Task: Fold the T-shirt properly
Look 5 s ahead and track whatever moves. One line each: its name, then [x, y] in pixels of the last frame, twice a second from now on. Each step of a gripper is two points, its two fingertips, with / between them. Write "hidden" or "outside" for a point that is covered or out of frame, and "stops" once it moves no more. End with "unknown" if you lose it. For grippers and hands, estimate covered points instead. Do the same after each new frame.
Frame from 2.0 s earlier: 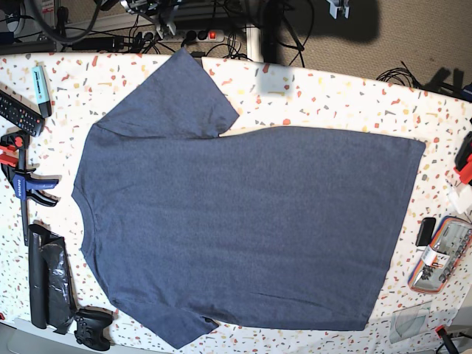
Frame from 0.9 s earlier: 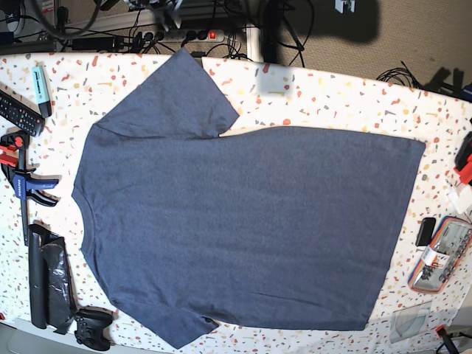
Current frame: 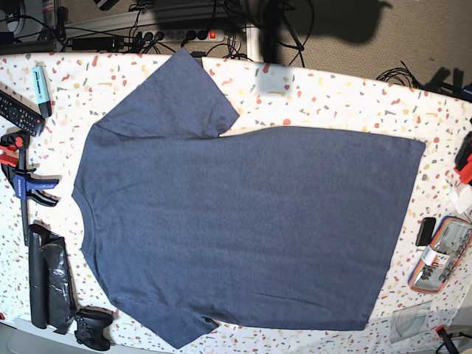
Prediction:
dark blue T-shirt: [233, 215] [233, 215] [233, 215] [232, 217] [231, 218] [230, 219] [232, 220] [232, 221] [232, 222] [239, 201] [232, 178]
robot's left gripper: outside [424, 61]/[413, 52] [421, 134]/[404, 111] [407, 151]/[397, 129] [402, 159]/[394, 139] [400, 145]/[400, 143] [399, 144]/[398, 143] [399, 144]/[399, 143] [398, 144]/[398, 143] [404, 124]/[404, 123] [400, 87]/[400, 86]
robot's right gripper: outside [150, 11]/[137, 29] [140, 45]/[120, 70] [138, 65]/[117, 90] [136, 64]/[116, 88] [132, 66]/[113, 90] [134, 67]/[121, 89] [152, 82]/[143, 104] [150, 109]/[150, 110] [137, 94]/[136, 95] [112, 56]/[112, 57]

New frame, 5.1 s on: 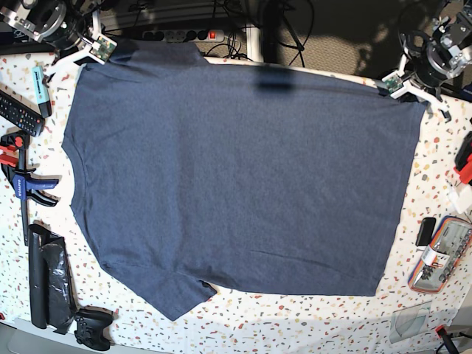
dark blue T-shirt: [229, 174] [228, 202] [229, 204] [228, 209] [228, 209] [228, 209] [230, 203] [232, 177] [233, 162] stops
robot's left gripper: [401, 87]/[401, 86] [420, 142]/[419, 141] [404, 171]/[404, 171] [400, 182]/[400, 182] [420, 187]/[408, 179] [396, 191]/[396, 191] [376, 170]/[375, 170] [374, 124]/[374, 124] [407, 167]/[407, 167] [417, 232]/[409, 231] [399, 253]/[387, 254]
robot's right gripper: [114, 54]/[113, 55] [104, 126]/[104, 127] [122, 155]/[122, 155] [122, 176]/[121, 177] [124, 180]/[111, 191] [121, 174]/[121, 174] [124, 151]/[124, 151] [111, 108]/[110, 108] [90, 132]/[90, 132] [105, 186]/[92, 191] [115, 178]/[103, 183]

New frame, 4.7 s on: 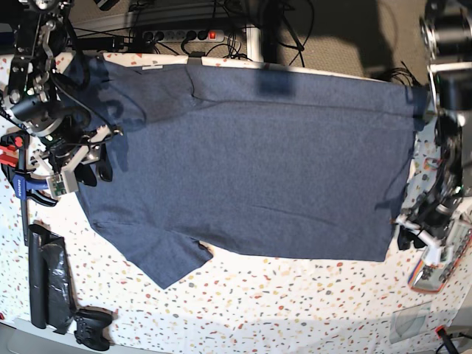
dark blue T-shirt: [233, 161] [233, 161] [233, 161] [233, 161] [233, 161] [233, 161] [234, 163] [229, 174] [226, 175] [218, 155] [216, 136]
robot's left gripper: [412, 244]/[399, 244] [399, 241]/[387, 241] [368, 233]/[365, 233] [390, 231]/[389, 231] [387, 232]/[386, 232] [387, 232]/[386, 232] [387, 232]/[386, 232] [379, 246]/[378, 246] [358, 229]/[357, 229] [383, 199]/[382, 199] [399, 175]/[399, 174]
robot's right gripper: [114, 185]/[101, 190] [115, 175]/[103, 180] [115, 187]/[102, 192] [106, 240]/[94, 243] [129, 259]/[107, 263] [116, 225]/[95, 228] [107, 231]/[106, 231] [105, 257]/[104, 257] [109, 240]/[109, 241] [82, 203]/[81, 203] [55, 168]/[55, 168]

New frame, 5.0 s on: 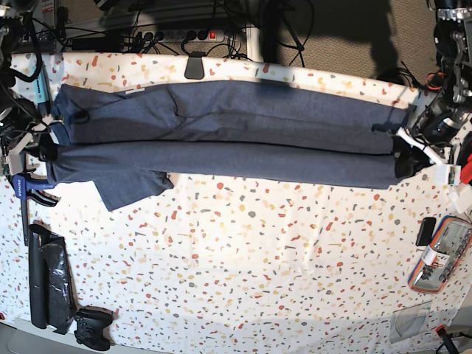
dark blue T-shirt: [216, 136] [217, 136] [217, 136] [217, 136] [216, 138] [218, 135] [221, 133] [221, 133] [221, 133] [222, 135] [248, 143]
robot's left gripper: [399, 175]/[399, 174] [413, 167]/[394, 163] [426, 175]/[404, 173] [425, 174]/[404, 172] [425, 173]/[403, 171] [425, 172]/[403, 170] [425, 172]/[403, 170] [419, 169]/[397, 165] [405, 146]/[386, 143] [384, 138]/[373, 136] [427, 174]/[425, 174]
robot's right gripper: [55, 168]/[55, 168] [79, 152]/[58, 157] [109, 209]/[86, 216] [127, 203]/[109, 209] [119, 202]/[118, 202] [160, 202]/[159, 203] [189, 129]/[188, 129] [197, 107]/[182, 125] stops

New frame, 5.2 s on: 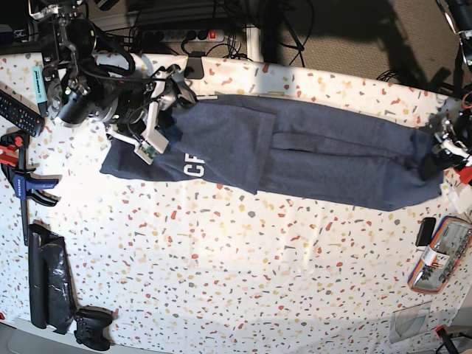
dark blue T-shirt: [265, 148] [232, 144] [228, 144] [227, 144] [227, 145] [227, 145] [221, 145] [222, 149] [252, 152] [256, 153] [258, 154]
robot's left gripper: [418, 172]/[416, 172] [288, 156]/[286, 155] [262, 165]/[243, 154] [262, 201]/[242, 189] [305, 195]/[284, 182] [324, 184]/[303, 174] [324, 179]/[304, 168] [330, 152]/[309, 141] [346, 132]/[326, 122] [346, 130]/[325, 119] [342, 135]/[323, 125]
robot's right gripper: [197, 107]/[182, 127] [197, 107]/[182, 127] [198, 108]/[183, 128] [186, 119]/[169, 138] [117, 133]/[99, 140] [122, 138]/[107, 140] [133, 136]/[132, 136] [146, 176]/[145, 177] [290, 186]/[289, 187] [365, 160]/[351, 174] [341, 191]/[327, 206]

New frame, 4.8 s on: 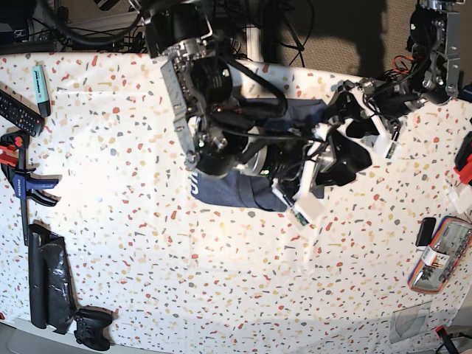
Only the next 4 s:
dark blue T-shirt: [257, 153] [260, 155] [262, 157] [268, 158] [271, 163] [274, 167] stops
robot's left gripper: [345, 132]/[325, 121] [313, 149]/[294, 136] [280, 127]/[258, 119] [318, 159]/[299, 154] [292, 186]/[270, 181] [315, 184]/[301, 179] [367, 95]/[366, 95] [367, 5]/[367, 5] outside
robot's right gripper: [379, 163]/[367, 180] [259, 217]/[247, 224] [209, 204]/[208, 204] [205, 158]/[205, 158] [247, 136]/[246, 136] [238, 145]/[238, 145] [159, 71]/[159, 71] outside outside

